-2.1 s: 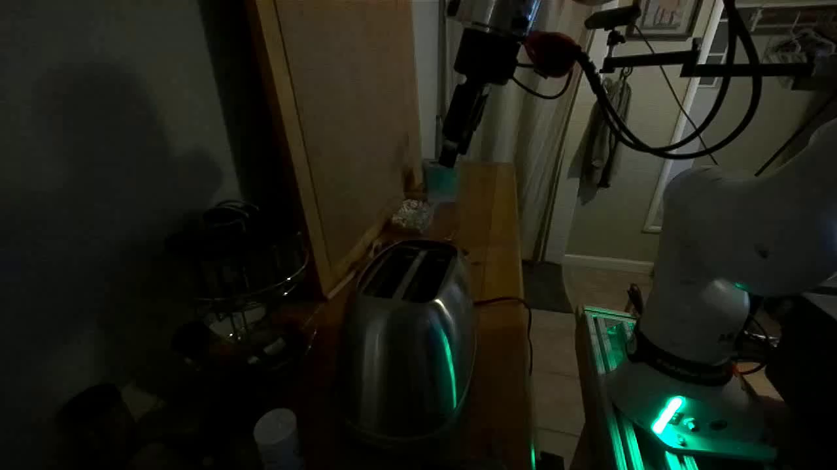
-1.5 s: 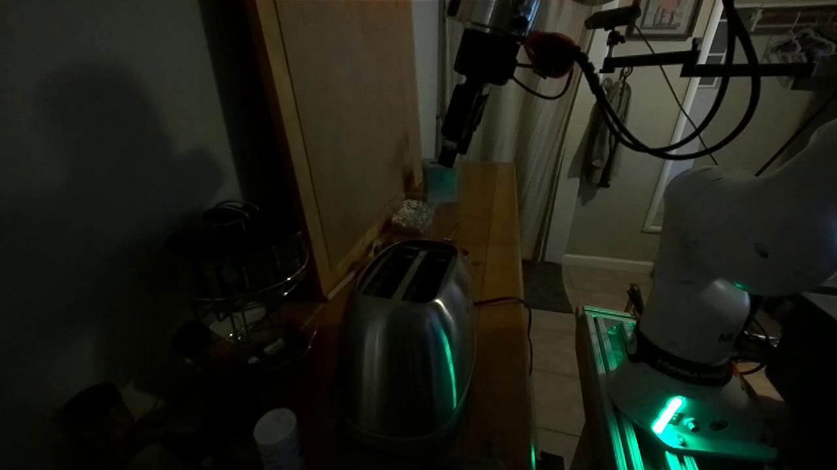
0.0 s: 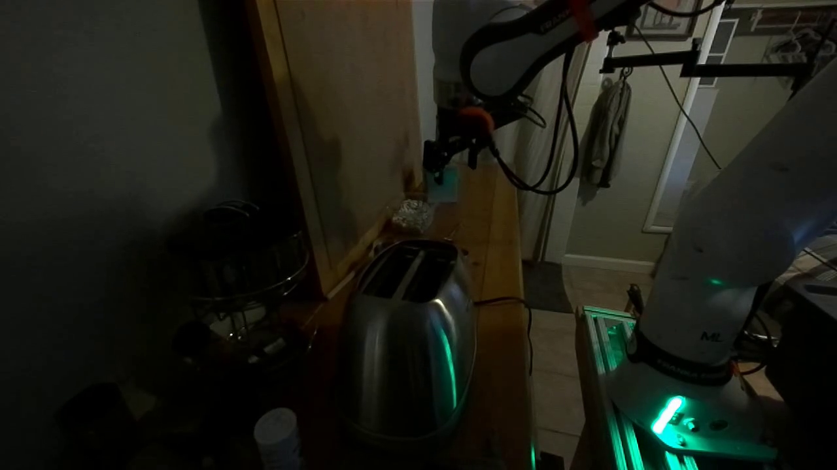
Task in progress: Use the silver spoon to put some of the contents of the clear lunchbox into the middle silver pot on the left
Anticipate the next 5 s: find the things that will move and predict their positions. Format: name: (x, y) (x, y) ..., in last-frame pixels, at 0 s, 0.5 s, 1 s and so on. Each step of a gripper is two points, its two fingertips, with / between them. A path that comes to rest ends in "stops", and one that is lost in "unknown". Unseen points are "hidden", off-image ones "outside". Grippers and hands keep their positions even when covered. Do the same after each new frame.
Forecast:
silver spoon: (454, 235) (454, 235) (454, 235) (454, 235) (454, 235) (454, 235) (454, 235) (455, 235) (457, 234) (455, 225) (452, 215)
gripper: (470, 166)/(440, 181) (481, 184)/(448, 195) (476, 204)/(442, 206) (477, 207)/(444, 208) (473, 220)/(442, 220) (462, 226)/(444, 225) (464, 225)/(448, 224) (470, 226)/(451, 226) (465, 228)/(461, 228) (461, 227)/(459, 227) (459, 211)/(456, 211)

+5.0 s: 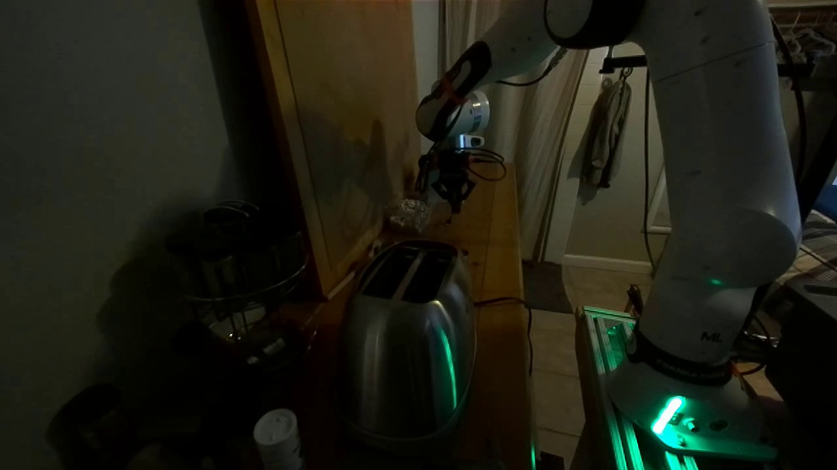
silver spoon: (452, 215) (435, 194) (416, 184) (414, 185) (416, 187) (419, 189) (419, 196) (417, 205) stops
gripper: (459, 211)/(456, 211) (441, 184)/(438, 184) (421, 176)/(418, 175) (418, 174)/(416, 173) (422, 173)/(420, 172) (428, 172)/(426, 171) (429, 180)/(427, 179) (430, 188)/(427, 187) stops

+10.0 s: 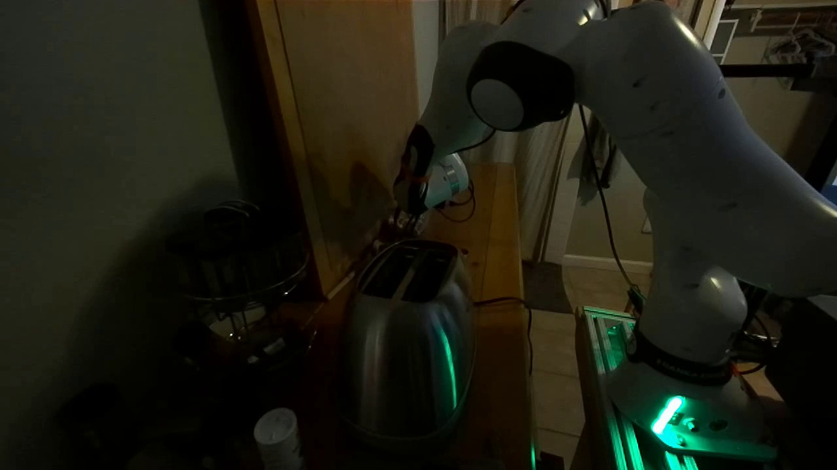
silver spoon: (400, 219) (400, 219) (403, 219) (407, 217) (413, 213) (419, 209) (421, 210) (421, 210) (416, 207) (412, 205) (410, 203)

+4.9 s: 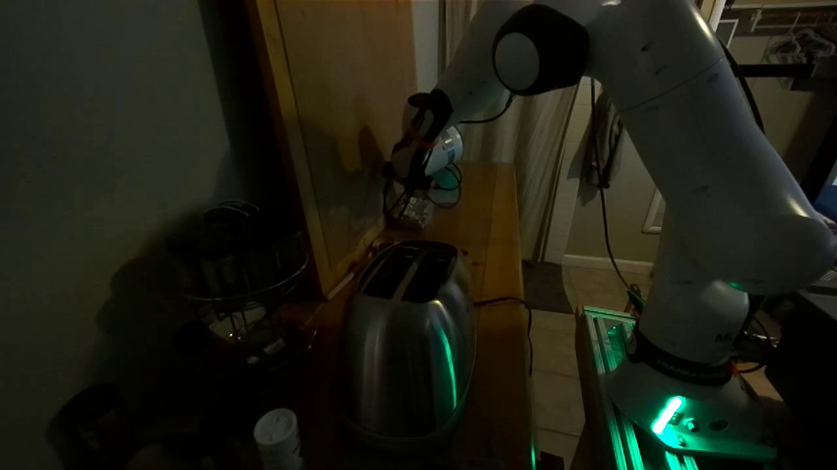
silver spoon: (409, 204) (412, 200) (414, 196) (420, 192) (425, 191) (426, 190) (419, 192) (412, 199) (405, 208) (399, 216) (395, 220)
gripper: (411, 192)/(409, 191) (414, 186)/(411, 185) (418, 176)/(415, 175) (433, 176)/(430, 175) (443, 191)/(440, 190) (442, 196)/(439, 196) (439, 201)/(436, 200) (428, 208)/(425, 208) (418, 217)/(415, 216) (411, 224)/(408, 223) (405, 226)/(402, 225)

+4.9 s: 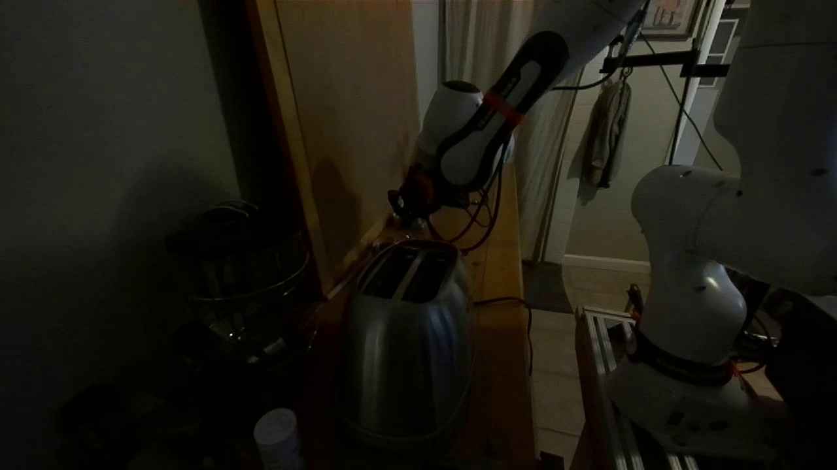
gripper: (405, 226)/(402, 225) (403, 226)/(399, 226) (396, 225)/(393, 225) (392, 226)/(389, 225) (389, 225)/(385, 224) (388, 222)/(385, 221) (385, 218)/(382, 217) (385, 215)/(381, 213) (391, 213)/(388, 211) (404, 217)/(401, 216) (411, 218)/(408, 218)

